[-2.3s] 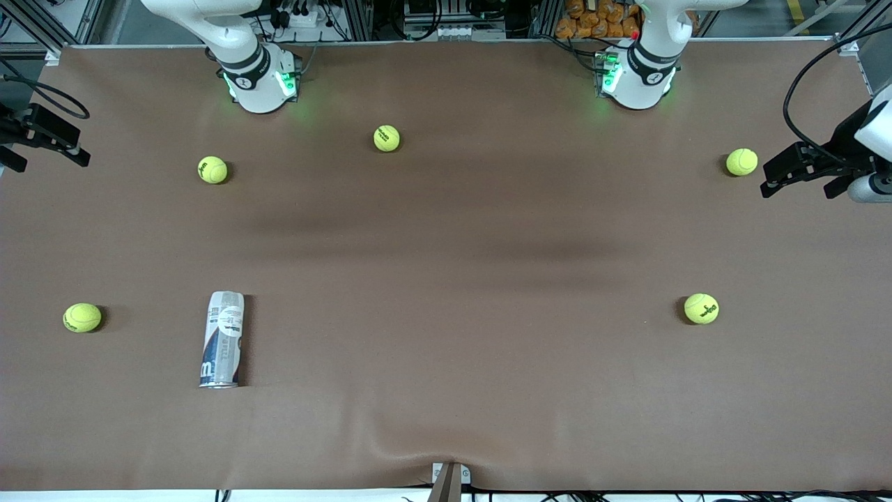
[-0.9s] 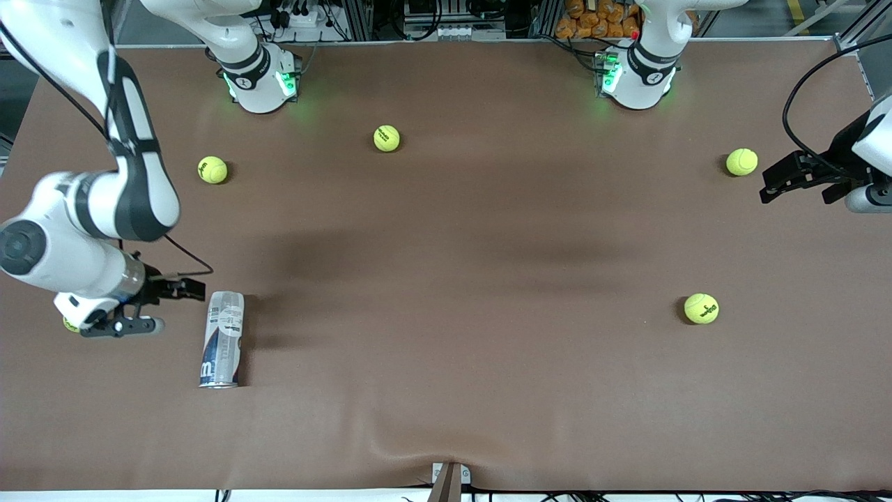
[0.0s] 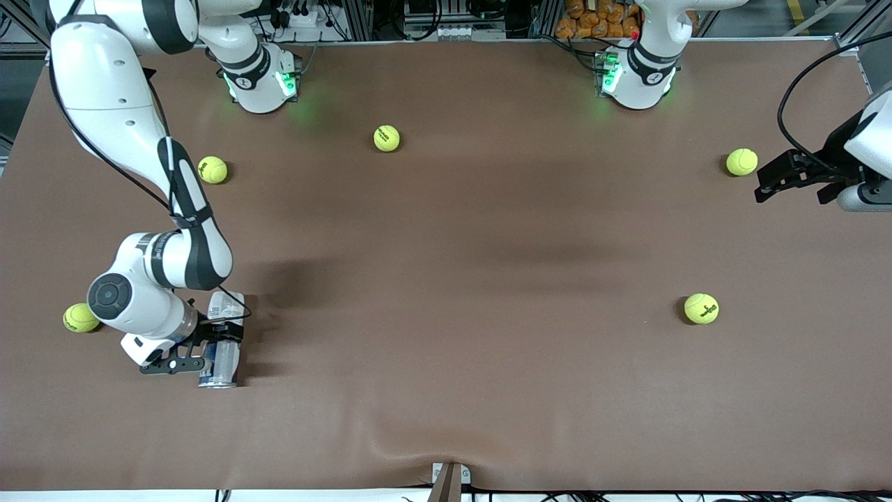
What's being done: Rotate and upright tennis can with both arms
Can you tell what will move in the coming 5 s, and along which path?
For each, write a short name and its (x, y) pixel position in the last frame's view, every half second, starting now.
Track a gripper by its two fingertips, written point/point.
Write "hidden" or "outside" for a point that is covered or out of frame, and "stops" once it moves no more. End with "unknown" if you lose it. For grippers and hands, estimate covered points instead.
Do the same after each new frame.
white and blue tennis can: (222, 339) (277, 333) (333, 327) (393, 313) (451, 271) (473, 261) (479, 253) (478, 247) (475, 232) (473, 218) (472, 212)
robot's left gripper: (759, 198)/(817, 199) (758, 198)/(816, 199) (758, 198)/(816, 198) (756, 194)/(814, 195) (756, 193)/(814, 194) (750, 189)/(806, 190) (729, 192)/(780, 194) (699, 197)/(740, 199) (671, 203)/(703, 205) (632, 211)/(654, 209) (577, 202)/(596, 198)
robot's right gripper: (197, 342)/(235, 339) (208, 345)/(244, 342) (246, 360)/(280, 350) (384, 322)/(409, 300) (454, 286)/(460, 260) (479, 275)/(478, 249) (490, 267)/(486, 237) (477, 248)/(479, 214) (327, 260)/(355, 218) (141, 272)/(195, 242) (57, 240)/(117, 229)

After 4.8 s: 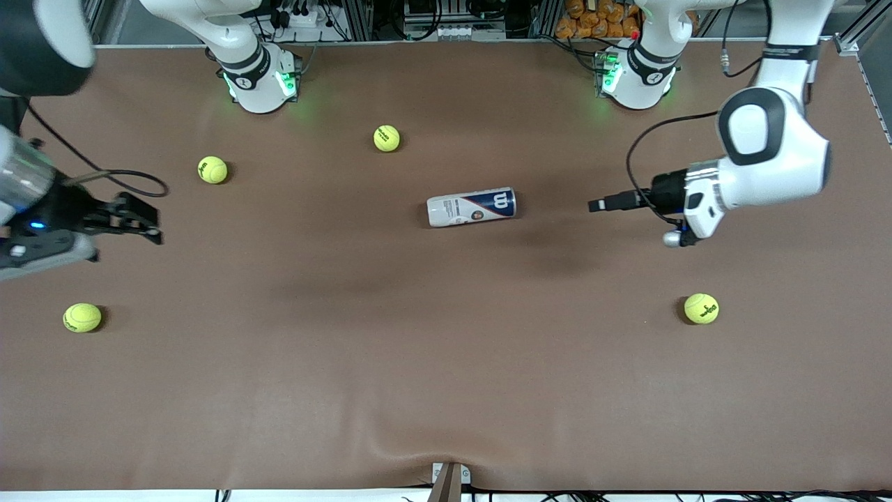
white and blue tennis can: (471, 208) (474, 220) (474, 222) (473, 219) (472, 213) (472, 215) (470, 218) (461, 217) (454, 212) (456, 203) (459, 195)
robot's left gripper: (588, 207)/(608, 203) (571, 200)/(589, 195) (555, 208)/(569, 206) (536, 215)/(546, 213) (513, 212)/(522, 209) (506, 211)/(515, 208) (497, 215)/(501, 213) (491, 220)/(491, 220) (480, 217)/(480, 216) (472, 207)/(473, 207) (451, 186)/(453, 185)
robot's right gripper: (95, 255)/(154, 239) (15, 206)/(77, 199) (36, 166)/(95, 165) (43, 152)/(99, 157) (30, 148)/(87, 153) (30, 150)/(87, 154) (33, 152)/(89, 155) (32, 152)/(88, 156) (27, 154)/(84, 159) stops

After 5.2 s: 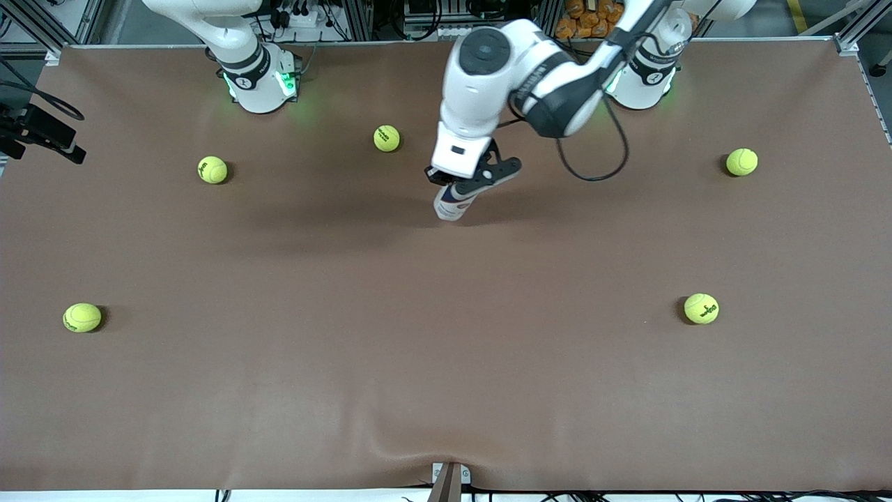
robot's left gripper: (450, 184)/(452, 183) (444, 189)/(445, 188) (444, 196)/(448, 194) (426, 202)/(456, 188) (425, 212)/(463, 192) (474, 243)/(515, 222) (539, 269)/(586, 255) (643, 264)/(697, 259) (717, 195)/(776, 192) (756, 161)/(820, 161) (785, 161)/(847, 161)
robot's right gripper: (24, 154)/(80, 158) (22, 154)/(80, 158) (22, 154)/(79, 157) (19, 153)/(77, 157) (20, 153)/(77, 156) (25, 153)/(83, 156) (39, 154)/(97, 155) (44, 154)/(103, 154) (46, 153)/(105, 153) (44, 149)/(103, 149) (47, 141)/(106, 140)

